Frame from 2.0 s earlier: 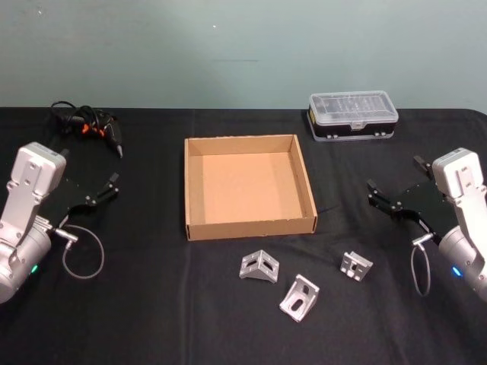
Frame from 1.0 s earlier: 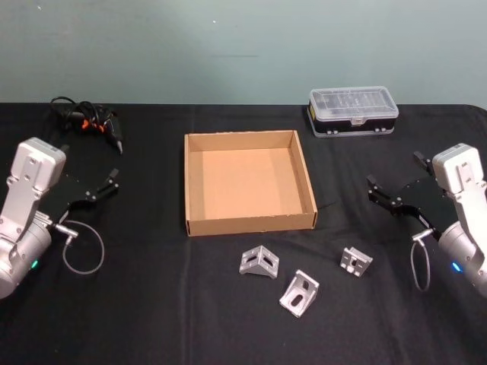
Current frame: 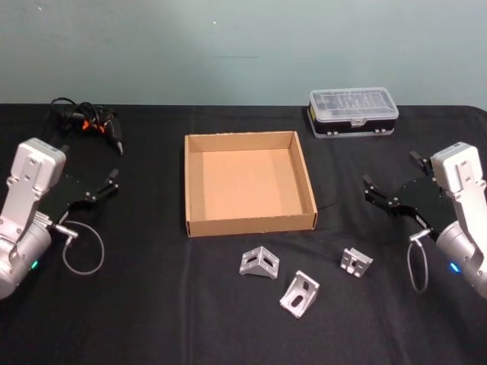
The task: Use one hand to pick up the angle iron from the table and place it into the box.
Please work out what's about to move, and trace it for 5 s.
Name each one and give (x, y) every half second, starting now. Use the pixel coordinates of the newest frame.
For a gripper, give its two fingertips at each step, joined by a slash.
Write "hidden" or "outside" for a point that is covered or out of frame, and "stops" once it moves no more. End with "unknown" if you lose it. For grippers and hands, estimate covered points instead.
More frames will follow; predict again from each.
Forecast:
small silver angle bracket: (356, 264) (356, 264) (356, 264) (356, 264) (356, 264) (356, 264) (356, 263) (357, 263) (354, 251) (335, 209) (302, 166)
robot's right gripper: (368, 181)/(412, 157) (357, 208)/(400, 184) (347, 252)/(387, 225) (338, 272)/(375, 245) (332, 271)/(367, 240) (333, 269)/(369, 239) (336, 265)/(364, 241) (345, 258)/(357, 248) (350, 255)/(354, 252) (332, 203)/(337, 199) (294, 154)/(298, 150)

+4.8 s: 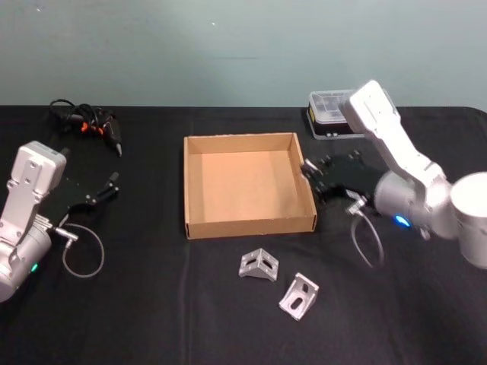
small silver angle bracket: (312, 170) (286, 160) (269, 155) (266, 159) (265, 165) (266, 175) (267, 179) stops
robot's right gripper: (305, 167)/(309, 163) (277, 147)/(280, 143) (262, 157)/(265, 154) (260, 160)/(264, 157) (259, 166)/(262, 163) (259, 169)/(262, 166) (252, 173)/(266, 161) (250, 174)/(278, 150) (268, 206)/(303, 176) (287, 283)/(323, 251) (298, 299)/(333, 267)

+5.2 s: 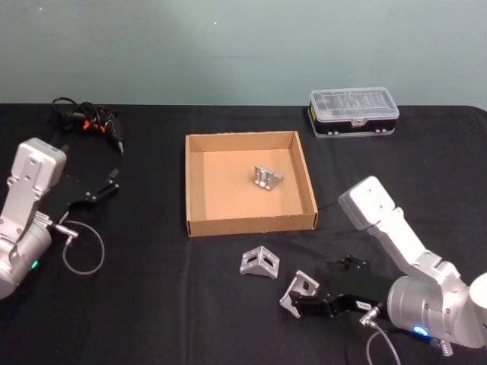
large silver angle bracket: (299, 296) (299, 296) (299, 296) (300, 295) (299, 279) (299, 230) (296, 185) (285, 179) (279, 188) (277, 192) (278, 194)
robot's right gripper: (295, 299)/(330, 266) (290, 299)/(324, 267) (295, 293)/(319, 271) (304, 286)/(313, 278) (306, 278)/(310, 274) (307, 213)/(311, 210) (305, 175)/(308, 172) (288, 172)/(292, 170) (284, 181)/(288, 179) (279, 183)/(291, 175) (271, 188)/(299, 170)

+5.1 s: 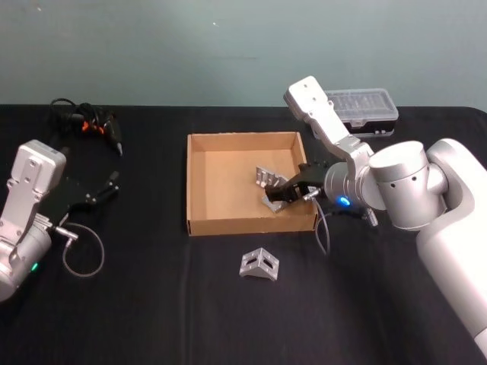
robot's right gripper: (270, 189)/(300, 169) (266, 187)/(300, 164) (262, 189)/(297, 164) (270, 237)/(304, 206) (260, 281)/(285, 241) (257, 278)/(276, 239) (250, 280)/(267, 239) (251, 280)/(267, 240) (245, 279)/(260, 239) (246, 274)/(258, 242) (249, 267)/(256, 249)

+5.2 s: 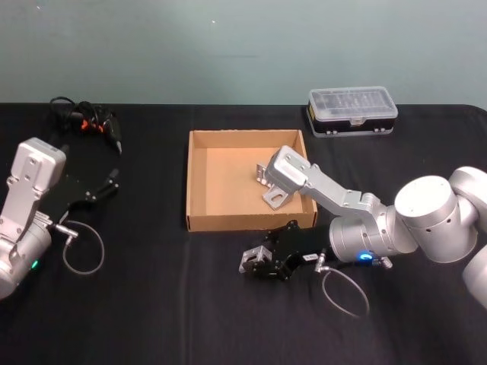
large silver angle bracket: (258, 262) (244, 218) (237, 179) (238, 180) (240, 189) (241, 195) stops
robot's right gripper: (249, 267)/(256, 249) (234, 222)/(242, 204) (226, 176)/(238, 162) (227, 180)/(240, 168) (229, 189)/(241, 176) (228, 192)/(240, 180) (223, 196)/(244, 175) (218, 197)/(245, 169) (220, 183)/(248, 153) (265, 183)/(300, 152) (298, 190)/(339, 162)

